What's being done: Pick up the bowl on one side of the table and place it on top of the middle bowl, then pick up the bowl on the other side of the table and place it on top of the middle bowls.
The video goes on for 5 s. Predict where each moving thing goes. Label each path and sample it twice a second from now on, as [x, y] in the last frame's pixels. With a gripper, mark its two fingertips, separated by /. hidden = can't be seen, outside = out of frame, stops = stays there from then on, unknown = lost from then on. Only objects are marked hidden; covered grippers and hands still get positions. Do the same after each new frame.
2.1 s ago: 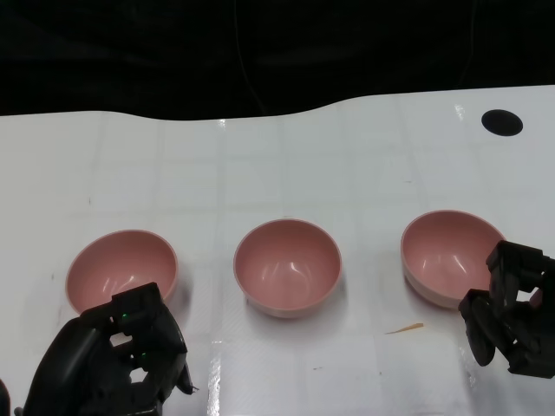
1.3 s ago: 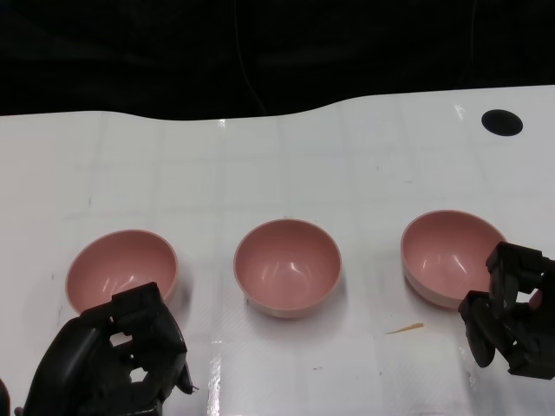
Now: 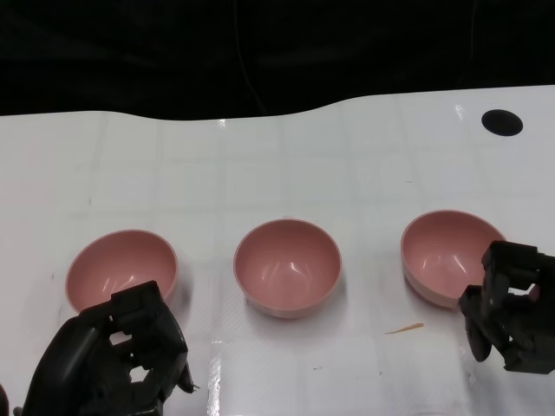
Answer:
right gripper: [480, 360]/[461, 304] [463, 335]/[437, 276] [453, 343]/[417, 256] [442, 369]/[414, 253] [446, 366]/[411, 268] [447, 353]/[410, 267] [452, 336]/[417, 253] [458, 326]/[424, 248] [459, 345]/[425, 270] [457, 355]/[425, 279] [453, 347]/[426, 283]

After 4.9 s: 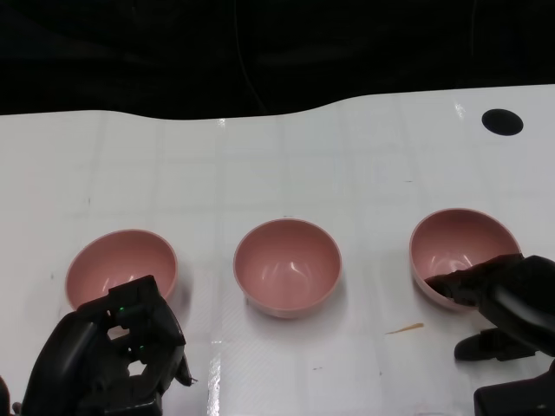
pink bowl: [466, 259] [455, 268] [453, 270] [444, 249] [440, 231] [418, 217] [385, 205] [345, 196] [311, 202] [266, 253] [257, 278]
right gripper: [454, 352]/[425, 280] [448, 328]/[431, 296] [442, 329]/[434, 300] [434, 310]/[429, 282] [432, 295]/[427, 268] [418, 283]/[411, 259] [392, 275]/[383, 253] [356, 270]/[346, 250] [326, 277]/[316, 258] [285, 329]/[272, 313] [280, 352]/[264, 338]

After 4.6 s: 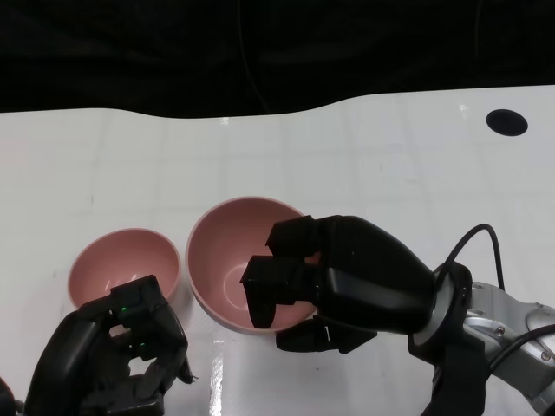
pink bowl: [256, 265] [257, 281] [261, 282] [266, 261] [275, 249] [291, 248] [301, 249] [297, 253] [290, 250] [283, 246] [281, 243]
left gripper: [191, 381]/[185, 345] [191, 381]/[187, 344] [191, 381]/[188, 344] [191, 382]/[188, 345] [192, 382]/[189, 346] [195, 382]/[192, 347] stops
right gripper: [277, 341]/[262, 327] [280, 355]/[264, 340] [284, 355]/[267, 340] [288, 334]/[273, 320] [296, 319]/[282, 305] [311, 314]/[297, 299] [321, 313]/[307, 298] [320, 317]/[305, 302] [314, 314]/[298, 301] [306, 310]/[290, 297] [304, 306]/[288, 293]

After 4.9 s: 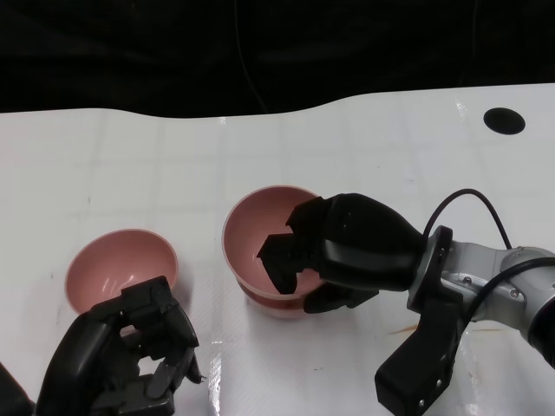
pink bowl: [280, 243] [285, 247] [289, 251] [290, 251] [291, 251] [285, 252] stops
left gripper: [199, 381]/[196, 346] [200, 382]/[196, 346] [200, 382]/[196, 346] [201, 382]/[196, 345] [202, 382]/[197, 344] [203, 381]/[197, 344] [203, 381]/[197, 344] [202, 381]/[196, 344] [196, 378]/[192, 343] [187, 369]/[183, 335] [178, 357]/[171, 322]
right gripper: [304, 306]/[288, 293] [308, 309]/[292, 295] [312, 312]/[295, 297] [314, 311]/[295, 296] [316, 309]/[294, 295] [310, 303]/[278, 285] [310, 311]/[254, 259] [320, 308]/[261, 239] [352, 290]/[307, 195] [394, 290]/[365, 219] [436, 323]/[409, 279]

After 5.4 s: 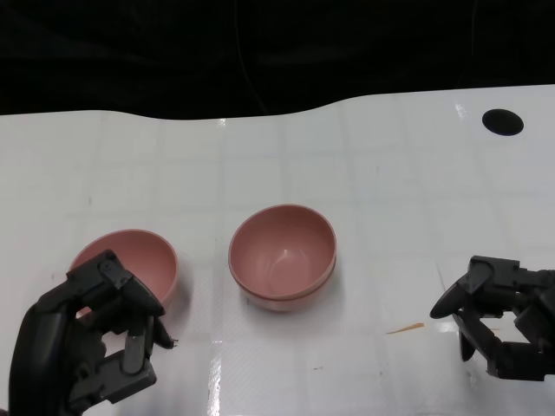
left gripper: [171, 347]/[163, 314] [170, 318]/[178, 287] [174, 315]/[184, 265] [178, 320]/[181, 256] [177, 321]/[181, 258] [165, 340]/[167, 258] [155, 354]/[155, 259] [155, 356]/[156, 261] [157, 353]/[159, 261] [162, 346]/[162, 260] [166, 350]/[163, 268]
right gripper: [465, 359]/[432, 315] [467, 367]/[430, 321] [468, 372]/[426, 328] [467, 373]/[425, 330] [467, 374]/[424, 331] [469, 376]/[425, 336] [470, 379]/[426, 342] [469, 379]/[425, 344] [468, 379]/[424, 345] [467, 379]/[423, 347] [465, 380]/[420, 349]

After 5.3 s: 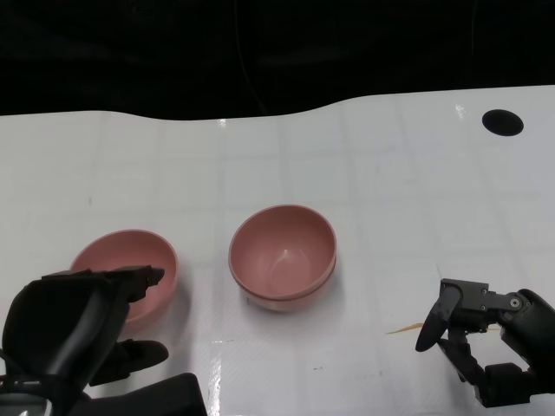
left gripper: [168, 352]/[164, 273] [165, 354]/[161, 276] [161, 355]/[157, 279] [161, 356]/[159, 283] [166, 357]/[166, 287] [172, 357]/[174, 290] [175, 357]/[178, 290] [165, 352]/[167, 286] [160, 347]/[163, 283] [160, 347]/[163, 285] [157, 349]/[160, 289]

